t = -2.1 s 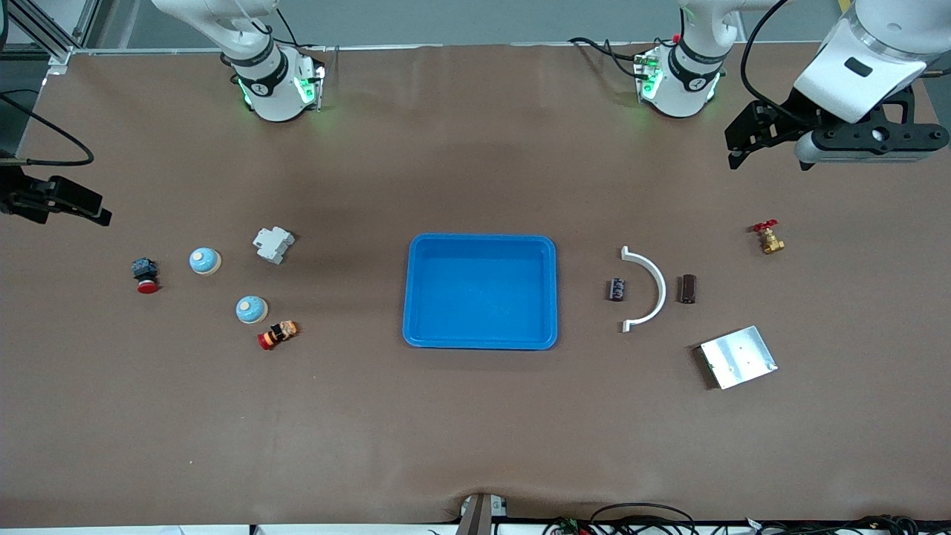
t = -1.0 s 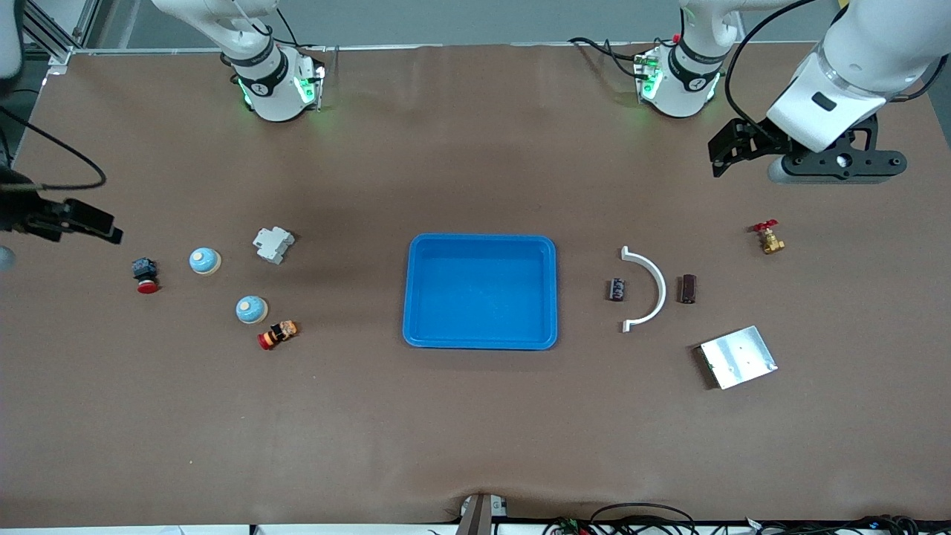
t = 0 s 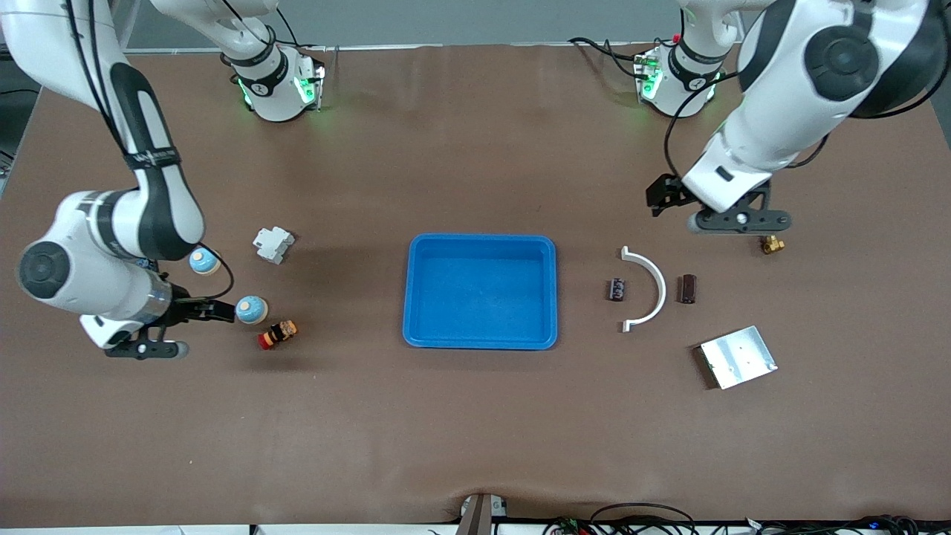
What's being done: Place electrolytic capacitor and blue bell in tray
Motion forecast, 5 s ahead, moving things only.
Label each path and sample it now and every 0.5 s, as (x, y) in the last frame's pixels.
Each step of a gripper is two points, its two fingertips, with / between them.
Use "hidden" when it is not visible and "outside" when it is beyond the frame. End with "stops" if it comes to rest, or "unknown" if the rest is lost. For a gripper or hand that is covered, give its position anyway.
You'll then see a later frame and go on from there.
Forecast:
blue bell: (251, 309) (251, 309) (251, 309) (251, 309) (251, 309) (253, 310) (301, 301) (371, 286) (425, 272) (429, 275) (438, 269)
small black capacitor: (617, 288) (617, 288) (617, 288) (617, 288) hidden hidden hidden hidden (611, 299) (592, 297) (569, 288)
robot's left gripper: (654, 214)/(706, 214) (634, 231)/(681, 233) (618, 256)/(661, 260) (607, 274)/(647, 277) (599, 279)/(638, 283) (598, 284)/(636, 289) (606, 290)/(630, 292) (611, 294)/(625, 292) (609, 305)/(619, 297) (589, 305)/(596, 294) (563, 293)/(564, 280)
robot's right gripper: (190, 318)/(232, 318) (222, 318)/(261, 316) (226, 314)/(264, 311) (230, 313)/(268, 310) (233, 314)/(269, 311) (239, 314)/(265, 312) (253, 312)/(280, 310) (354, 286)/(383, 289) (410, 272)/(437, 275) (415, 275)/(441, 278) (424, 266)/(450, 269)

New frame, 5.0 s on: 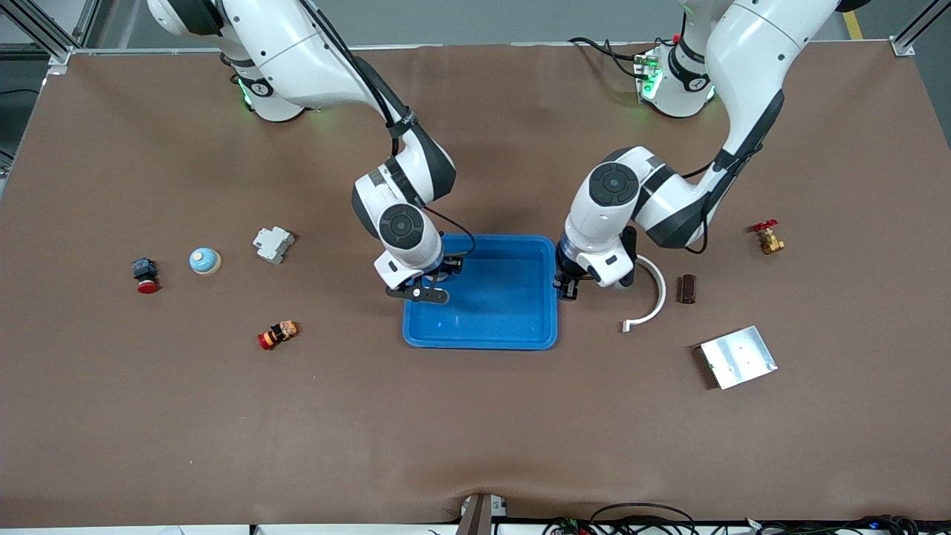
small black capacitor: (569, 288) (548, 280) (526, 274) (519, 272) stops
robot's left gripper: (562, 293)/(564, 279) (530, 278)/(530, 264) (518, 273)/(518, 260) (517, 276)/(517, 263) (517, 278)/(518, 265) (519, 291)/(520, 260) (525, 302)/(524, 266) (537, 303)/(544, 266) (538, 304)/(557, 270) (546, 302)/(578, 277) (574, 303)/(617, 293)
robot's right gripper: (424, 266)/(450, 269) (418, 266)/(455, 271) (373, 279)/(411, 289) (304, 287)/(344, 293) (207, 288)/(249, 295) (166, 281)/(206, 285) (165, 272)/(203, 274) (176, 263)/(211, 265) (182, 260)/(217, 262) (188, 259)/(220, 261) (197, 258)/(221, 259)

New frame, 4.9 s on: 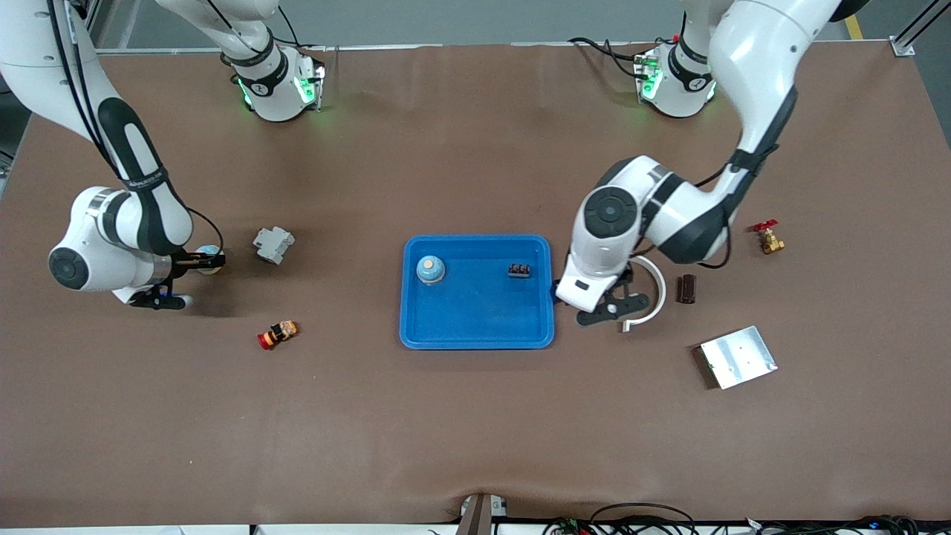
blue bell: (208, 260) (238, 273) (297, 284) (379, 295) (414, 302) (426, 302) stops
robot's left gripper: (567, 301)/(608, 289) (621, 300)/(666, 298) (656, 290)/(699, 294) (670, 279)/(712, 284) (684, 278)/(726, 283) (681, 278)/(719, 283) (677, 279)/(714, 286) (679, 286)/(716, 294) (680, 288)/(716, 295) (683, 290)/(699, 292) (696, 287)/(710, 287)
robot's right gripper: (198, 257)/(222, 259) (205, 275)/(231, 274) (282, 284)/(311, 285) (383, 291)/(410, 297) (406, 297)/(431, 305) (419, 295)/(444, 303) (418, 295)/(445, 303) (414, 295)/(450, 306) (373, 302)/(412, 314) (213, 294)/(261, 299) (152, 252)/(205, 255)

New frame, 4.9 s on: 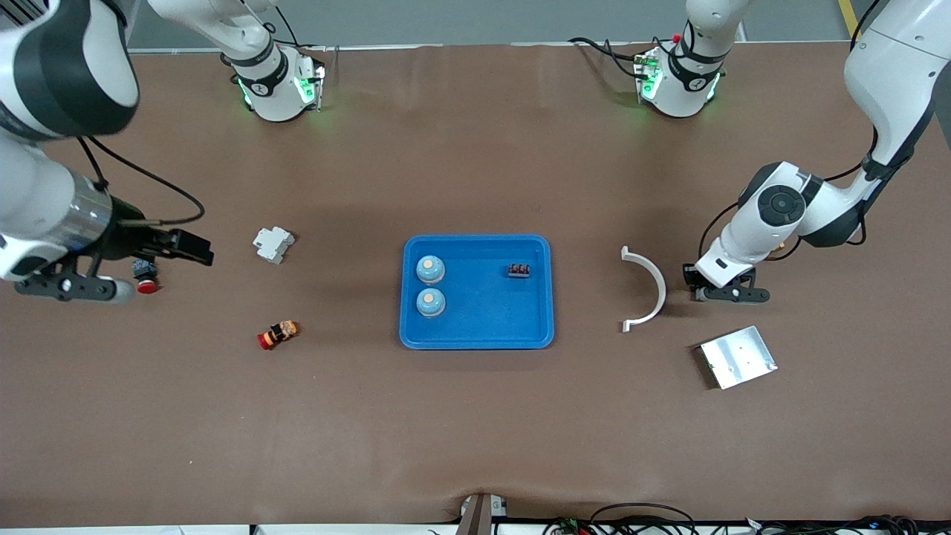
dark brown capacitor: (695, 285) (690, 282) (633, 282) (581, 296) (543, 308) (526, 315) (515, 315) stops
robot's left gripper: (694, 288)/(707, 289) (685, 284)/(698, 280) (629, 286)/(639, 275) (577, 294)/(582, 280) (536, 307)/(539, 294) (530, 316)/(532, 303) (516, 315)/(517, 302) (513, 316)/(514, 303) (510, 316)/(512, 303) (509, 324)/(513, 293) (513, 330)/(518, 293)
robot's right gripper: (157, 256)/(210, 260) (110, 229)/(169, 231) (62, 226)/(120, 232) (55, 223)/(114, 226) (55, 223)/(114, 226) (56, 223)/(114, 226) (57, 223)/(116, 225) (59, 223)/(118, 225) stops

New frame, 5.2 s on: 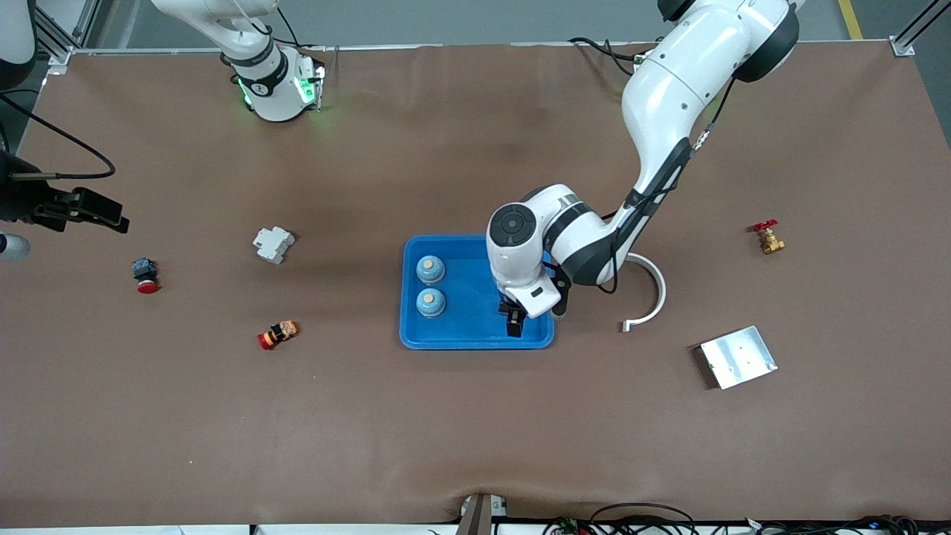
robot's left gripper: (517, 329)/(523, 292) (528, 324)/(541, 285) (539, 318)/(564, 283) (557, 315)/(596, 288) (601, 308)/(651, 296) (642, 315)/(695, 308) (673, 322)/(727, 317) (712, 329)/(768, 325) (746, 319)/(805, 319) (776, 257)/(840, 260) (784, 213)/(850, 217)

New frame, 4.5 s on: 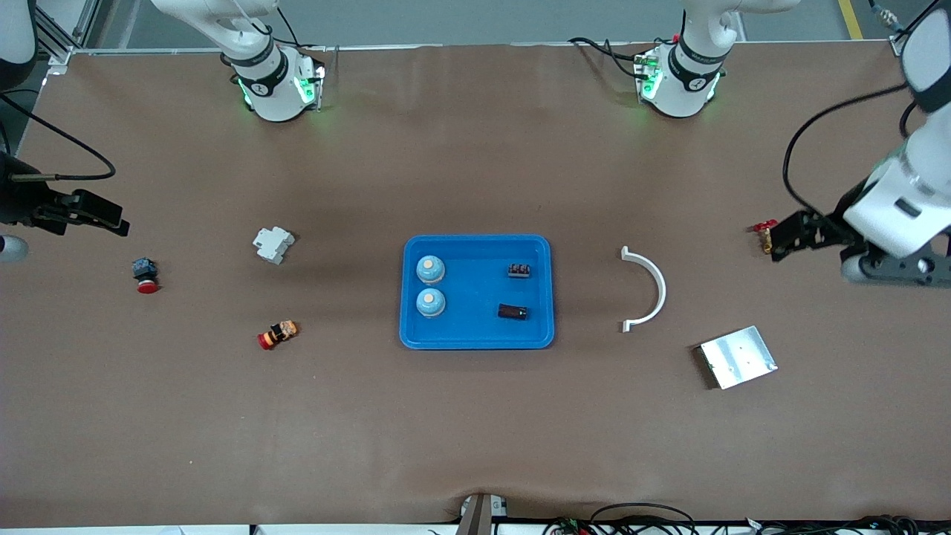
robot's left gripper: (776, 255)/(840, 258) (784, 213)/(849, 217) (775, 209)/(839, 214) (772, 208)/(837, 214) (768, 209)/(833, 216) (766, 210)/(831, 216) (767, 212)/(832, 218) stops

